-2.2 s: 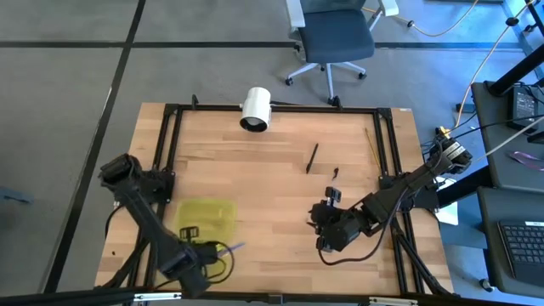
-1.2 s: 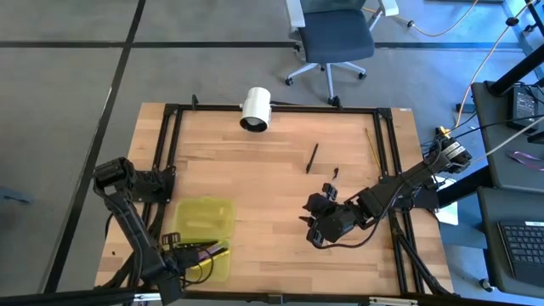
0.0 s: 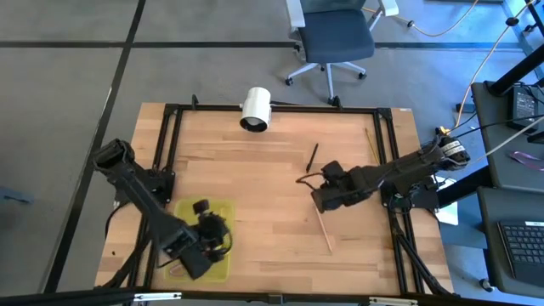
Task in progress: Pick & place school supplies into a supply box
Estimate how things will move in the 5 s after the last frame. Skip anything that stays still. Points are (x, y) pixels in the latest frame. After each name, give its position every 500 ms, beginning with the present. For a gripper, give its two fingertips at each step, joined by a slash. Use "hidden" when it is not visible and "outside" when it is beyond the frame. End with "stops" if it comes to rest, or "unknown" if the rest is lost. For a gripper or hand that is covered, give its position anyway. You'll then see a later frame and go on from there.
pen with black cap: hidden (332, 184) (332, 184) (318, 193) (300, 205) (282, 216) (274, 224) (271, 229) (269, 228) stops
robot's left gripper: (226, 220)/(229, 229) (237, 203)/(241, 211) (237, 203)/(241, 211) (237, 204)/(240, 212) (243, 204)/(245, 211) (267, 224)/(267, 227) (269, 229)/(268, 236) (270, 222)/(269, 235) (273, 225)/(269, 236) (271, 227)/(270, 231) (271, 228)/(271, 231)
robot's right gripper: (326, 186)/(334, 182) (329, 186)/(337, 184) (328, 190)/(336, 188) (334, 191)/(336, 190) (320, 193)/(321, 191) (288, 223)/(288, 221) (278, 235)/(278, 232) (278, 235)/(278, 232) (278, 235)/(278, 232) (276, 232)/(276, 229) (283, 235)/(284, 226)

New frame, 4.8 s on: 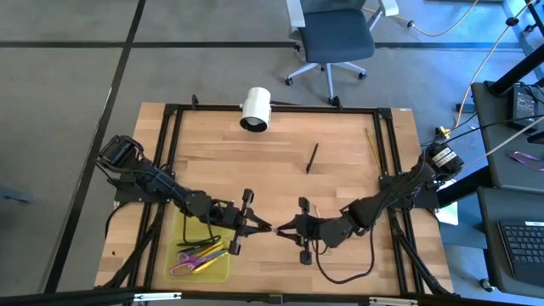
pen with black cap: (267, 228) (263, 228) hidden hidden (204, 270) (205, 275) stops
robot's left gripper: (271, 228)/(271, 230) (272, 227)/(272, 228) (245, 235)/(244, 236) (214, 251)/(214, 252) (204, 257)/(205, 260) (204, 257)/(205, 261) (231, 227)/(231, 231) (235, 220)/(236, 223) stops
robot's right gripper: (277, 234)/(277, 229) (300, 224)/(304, 214) (309, 211)/(315, 204) (307, 205)/(314, 198) (307, 205)/(314, 198) (310, 205)/(317, 197) (315, 206)/(321, 199) (313, 206)/(318, 201) (313, 206)/(318, 201) (315, 208)/(319, 204) (317, 207)/(318, 206)

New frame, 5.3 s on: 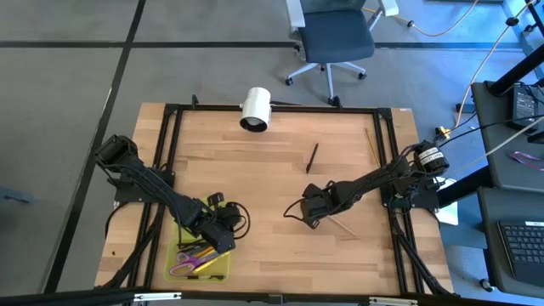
pale pink pencil: (336, 221) (333, 222) (329, 223) (323, 220) (317, 218) (290, 218) (277, 223) (273, 226) stops
robot's left gripper: (235, 219)/(236, 223) (235, 220)/(236, 223) (235, 219)/(236, 223) (242, 221)/(243, 225) (255, 230)/(255, 234) (262, 231)/(261, 235) (263, 227)/(261, 239) (268, 222)/(265, 234) (266, 221)/(264, 231) (266, 228)/(264, 234) (267, 231)/(266, 234)
robot's right gripper: (315, 207)/(316, 206) (309, 207)/(310, 206) (305, 208)/(305, 207) (303, 209)/(304, 208) (292, 208)/(293, 207) (263, 212)/(264, 210) (248, 226)/(248, 224) stops

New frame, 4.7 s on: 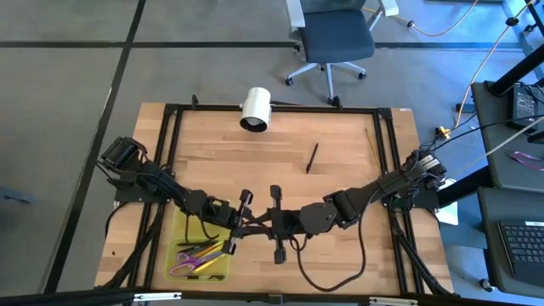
pale pink pencil: (268, 224) (270, 225) (271, 224) (274, 227) hidden (204, 261) stops
robot's left gripper: (266, 229)/(265, 233) (267, 231)/(266, 234) (268, 232)/(268, 233) (270, 226)/(270, 227) (244, 230)/(244, 231) (215, 252)/(215, 253) (204, 260)/(204, 260) (205, 258)/(206, 261) (219, 243)/(220, 248) (237, 207)/(238, 213) (238, 200)/(239, 205)
robot's right gripper: (245, 227)/(245, 225) (249, 228)/(249, 226) (250, 228)/(250, 225) (285, 222)/(287, 212) (314, 204)/(320, 193) (313, 206)/(319, 197) (312, 207)/(318, 198) (311, 208)/(318, 198) (314, 204)/(321, 195) (302, 189)/(311, 182) (294, 170)/(304, 165)

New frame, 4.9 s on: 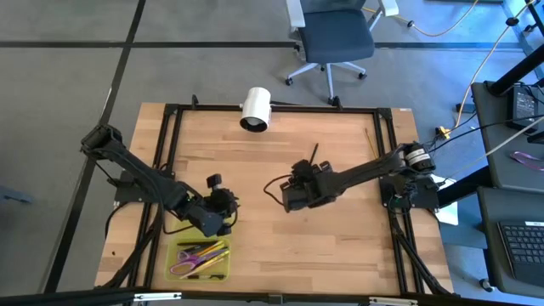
slim black pen: (312, 158) (312, 158) (312, 158) (312, 158) (312, 158) (313, 158) (314, 158) (309, 163) (295, 186) (277, 219) (273, 237)
robot's left gripper: (239, 200)/(240, 205) (239, 199)/(239, 205) (239, 200)/(239, 205) (238, 202)/(239, 207) (238, 202)/(239, 207) (238, 202)/(239, 207) (238, 202)/(239, 207) (238, 204)/(239, 209) (253, 230)/(252, 235) (275, 242)/(273, 249) (276, 254)/(274, 259)
robot's right gripper: (295, 172)/(305, 167) (298, 164)/(308, 162) (304, 165)/(315, 165) (304, 163)/(314, 164) (308, 164)/(318, 165) (310, 165)/(319, 166) (313, 166)/(316, 166) (316, 173)/(318, 173) (295, 188)/(297, 186) (284, 218)/(285, 215) (294, 261)/(293, 257)

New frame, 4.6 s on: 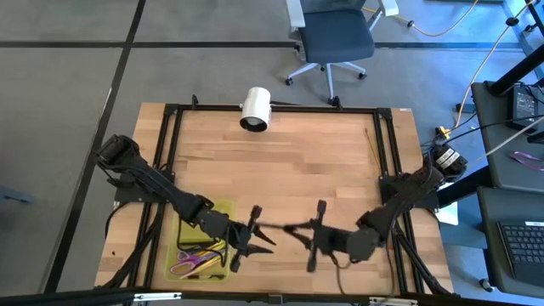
slim black pen: (273, 226) (274, 239) (274, 252) (271, 256) (268, 252) (267, 250) (267, 250) (271, 246) (272, 238) (262, 234) (232, 242)
robot's left gripper: (276, 245)/(274, 251) (272, 260)/(269, 265) (273, 254)/(271, 259) (273, 253)/(271, 258) (274, 252)/(272, 257) (275, 249)/(274, 254) (275, 250)/(274, 253) (276, 248)/(276, 249) (279, 241)/(278, 243) (280, 233)/(279, 235) (228, 245)/(229, 246)
robot's right gripper: (283, 228)/(284, 225) (296, 265)/(296, 261) (289, 265)/(289, 261) (282, 253)/(282, 249) (278, 248)/(277, 244) (277, 247)/(277, 243) (277, 247)/(277, 243) (277, 240)/(277, 232) (279, 234)/(281, 220) (286, 232)/(289, 215) (309, 228)/(313, 213)

